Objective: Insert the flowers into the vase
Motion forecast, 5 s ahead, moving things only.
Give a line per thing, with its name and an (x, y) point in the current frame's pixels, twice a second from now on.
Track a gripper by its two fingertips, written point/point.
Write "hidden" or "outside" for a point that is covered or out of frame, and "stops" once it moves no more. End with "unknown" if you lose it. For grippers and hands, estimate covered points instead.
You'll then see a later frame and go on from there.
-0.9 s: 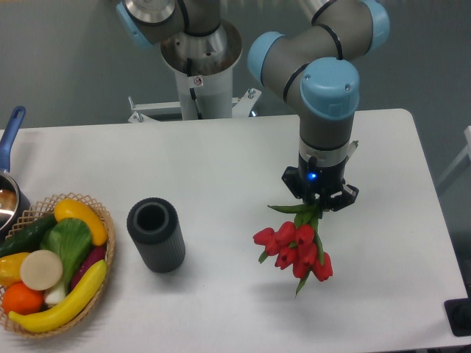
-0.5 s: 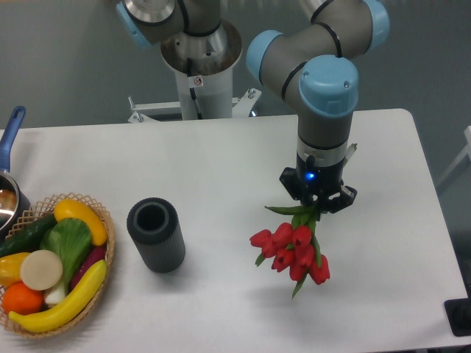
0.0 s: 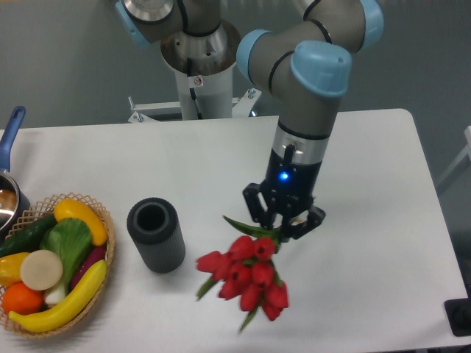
red tulip bouquet: (254, 265) (187, 249) (145, 200) (131, 162) (130, 174) (127, 188) (127, 198) (131, 205) (132, 209) (127, 213) (126, 210)
gripper: (273, 249)/(273, 249) (209, 246)/(209, 246) (161, 214)/(159, 211) (138, 181)/(136, 179) (138, 192)/(136, 188) (133, 202)/(131, 199) (127, 208)/(124, 203) (136, 219)/(132, 213) (147, 224)/(135, 205) (165, 232)/(139, 192) (193, 216)/(162, 179)

